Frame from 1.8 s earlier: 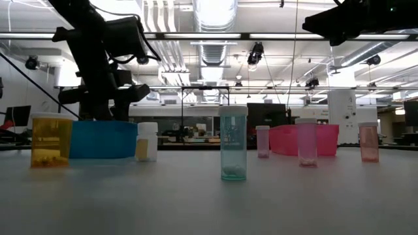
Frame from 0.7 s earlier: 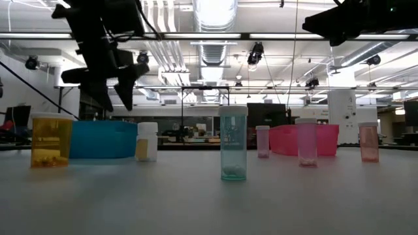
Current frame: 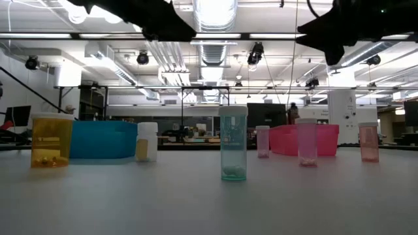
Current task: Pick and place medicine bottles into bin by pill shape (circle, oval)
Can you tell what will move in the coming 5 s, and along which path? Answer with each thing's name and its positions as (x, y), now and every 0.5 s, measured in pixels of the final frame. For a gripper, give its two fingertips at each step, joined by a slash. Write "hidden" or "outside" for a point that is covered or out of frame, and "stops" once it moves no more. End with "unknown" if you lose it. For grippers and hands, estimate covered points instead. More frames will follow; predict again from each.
small purple pill bottle: (263, 142) (263, 142) (263, 142) (263, 142) (263, 142) (263, 142) (263, 142) (263, 142) (260, 127) (259, 87) (282, 86)
robot's left gripper: (189, 39)/(193, 35) (192, 27)/(195, 26) (178, 24)/(180, 22) (174, 32)/(177, 31) (164, 34)/(168, 34) stops
robot's right gripper: (298, 32)/(296, 39) (269, 40)/(269, 47) (253, 68)/(256, 74) (275, 86)/(280, 89) (272, 96)/(278, 98) (263, 123)/(273, 122) (258, 136)/(268, 133) (258, 137)/(263, 136) (258, 131)/(262, 130) (258, 84)/(262, 85) (281, 81)/(285, 82)

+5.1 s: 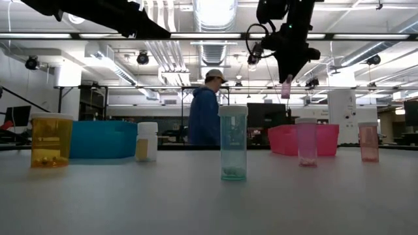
small purple pill bottle: (286, 86) (301, 104) (302, 123) hidden hidden hidden hidden hidden hidden hidden hidden
robot's left gripper: (165, 34)/(169, 35) (165, 34)/(169, 35) (165, 34)/(169, 35) (165, 34)/(169, 34) (165, 34)/(169, 34) (165, 34)/(169, 34) (165, 34)/(169, 34) (165, 34)/(169, 34) (166, 31)/(171, 29) (174, 50)/(179, 43) (187, 25)/(191, 11)
robot's right gripper: (284, 83)/(288, 83) (297, 100)/(301, 100) (296, 119)/(301, 119) (298, 132)/(303, 131) (295, 133)/(300, 133) (296, 136)/(300, 136) (286, 127)/(295, 127) (271, 97)/(280, 100) (262, 68)/(264, 73) (271, 57)/(270, 61) (274, 48)/(272, 51)

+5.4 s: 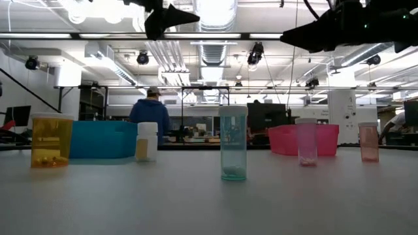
wide amber pill bottle: (51, 140) (51, 140) (51, 140) (51, 140) (51, 140) (51, 140) (51, 140) (51, 140) (51, 140) (51, 140) (97, 100)
robot's left gripper: (197, 18)/outside outside outside (50, 66)/(78, 58) (51, 84)/(79, 81) (46, 88)/(79, 84) (46, 97)/(78, 95) (42, 108)/(72, 110) (41, 115)/(68, 119) (45, 116)/(63, 119) (59, 89)/(76, 84)

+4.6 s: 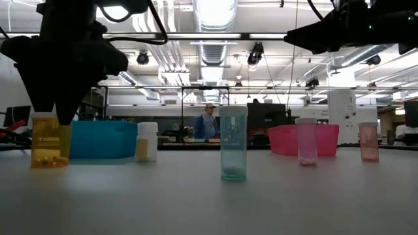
wide amber pill bottle: (51, 140) (109, 90) (121, 79) (108, 96) (102, 114) (101, 125) hidden hidden hidden hidden hidden
robot's left gripper: (45, 116)/(63, 119) (77, 77)/(93, 68) (105, 67)/(117, 67) (103, 78)/(112, 80) (97, 100)/(106, 103) (94, 115)/(103, 118) (90, 122)/(100, 125) (89, 117)/(102, 121) (116, 91)/(127, 89) (194, 47)/(197, 41) (201, 34)/(205, 31)
robot's right gripper: (287, 35)/(284, 38) (287, 35)/(284, 38) (287, 37)/(284, 40) (287, 38)/(284, 41) (287, 39)/(284, 41) (287, 39)/(284, 41) (287, 39)/(284, 41) (287, 39)/(284, 41) (286, 40)/(284, 44) (286, 50)/(284, 57) (264, 61)/(264, 68)

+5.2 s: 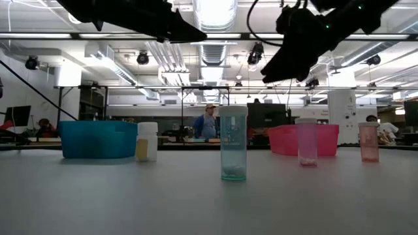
purple pill bottle: (307, 142) (307, 142) (307, 142) (307, 142) (307, 142) (306, 142) (288, 116) (269, 89) (280, 96) (297, 118) (300, 130)
robot's right gripper: (262, 73)/(263, 80) (296, 79)/(291, 86) (318, 105)/(306, 108) (311, 121)/(299, 122) (310, 128)/(299, 128) (306, 128)/(301, 128) (283, 101)/(280, 102) (261, 75)/(262, 76) (277, 85)/(278, 86) (293, 109)/(296, 110) (298, 123)/(302, 124)

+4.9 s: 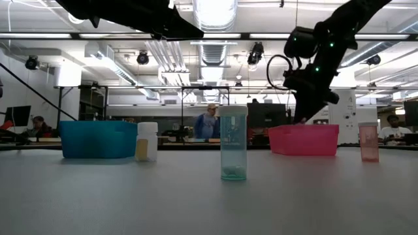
robot's right gripper: (296, 121)/(300, 122) (302, 128)/(307, 128) (303, 130)/(309, 130) (300, 125)/(308, 125) (288, 100)/(296, 103) (280, 80)/(287, 87) (312, 84)/(321, 89) (350, 109)/(361, 110) (362, 121)/(374, 122) (369, 134)/(378, 133) (368, 134)/(373, 133)

